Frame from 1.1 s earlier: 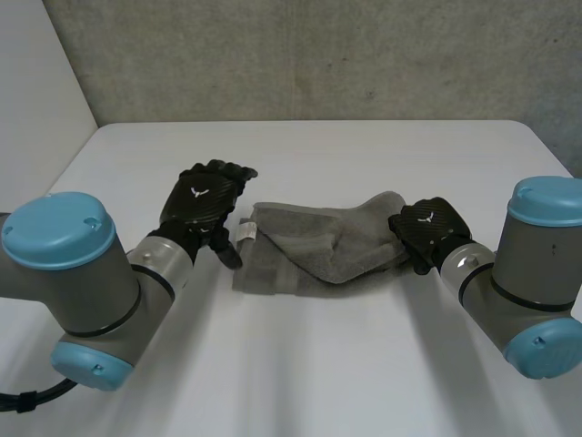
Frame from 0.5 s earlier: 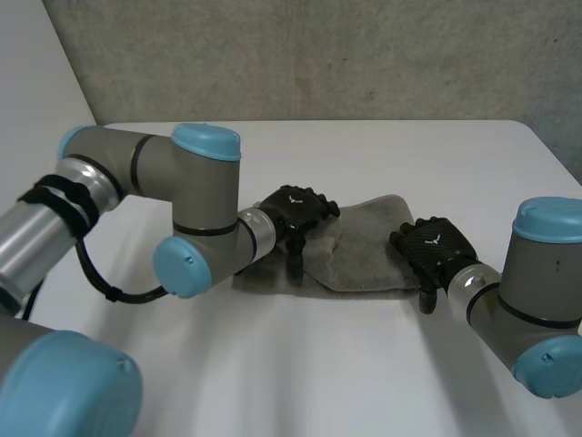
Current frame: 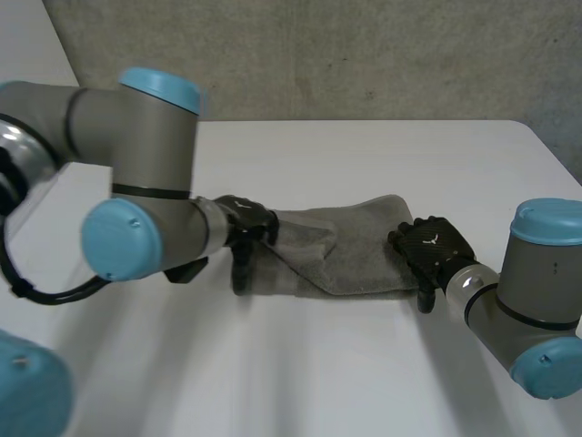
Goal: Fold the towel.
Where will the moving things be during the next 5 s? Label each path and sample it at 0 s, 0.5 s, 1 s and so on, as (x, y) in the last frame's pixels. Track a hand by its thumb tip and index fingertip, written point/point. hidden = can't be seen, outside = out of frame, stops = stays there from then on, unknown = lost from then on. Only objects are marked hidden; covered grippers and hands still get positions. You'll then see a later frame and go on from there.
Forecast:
left hand: (240, 290)/(272, 241) (266, 253)/(300, 191) (278, 288)/(322, 239) (224, 310)/(268, 259) (209, 270)/(233, 187) (195, 282)/(206, 195) (173, 264)/(179, 176) (202, 273)/(215, 186) (230, 302)/(253, 219) (233, 303)/(259, 222) (234, 278)/(257, 194)
right hand: (425, 309)/(391, 239) (424, 311)/(390, 242) (426, 309)/(392, 239) (424, 310)/(390, 239) (376, 236)/(353, 169) (323, 248)/(310, 219) (258, 255)/(233, 238) (348, 278)/(316, 244) (416, 290)/(390, 249) (433, 290)/(418, 261) (410, 278)/(393, 236)

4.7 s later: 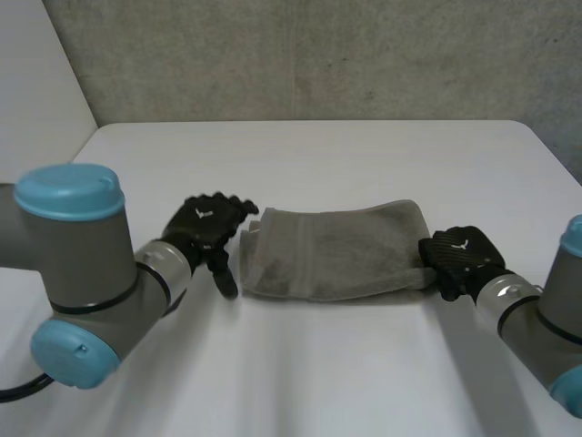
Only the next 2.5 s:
gray towel: (337, 253) (335, 260) (334, 266) (333, 266) (332, 269) (331, 270)
left hand: (231, 294)/(256, 211) (237, 267)/(257, 182) (255, 250)/(273, 166) (304, 262)/(324, 188) (258, 235)/(265, 151) (231, 219)/(229, 129)
right hand: (438, 286)/(426, 265) (392, 273)/(371, 217) (361, 265)/(334, 184) (388, 266)/(367, 193) (404, 216)/(390, 133) (414, 186)/(403, 96)

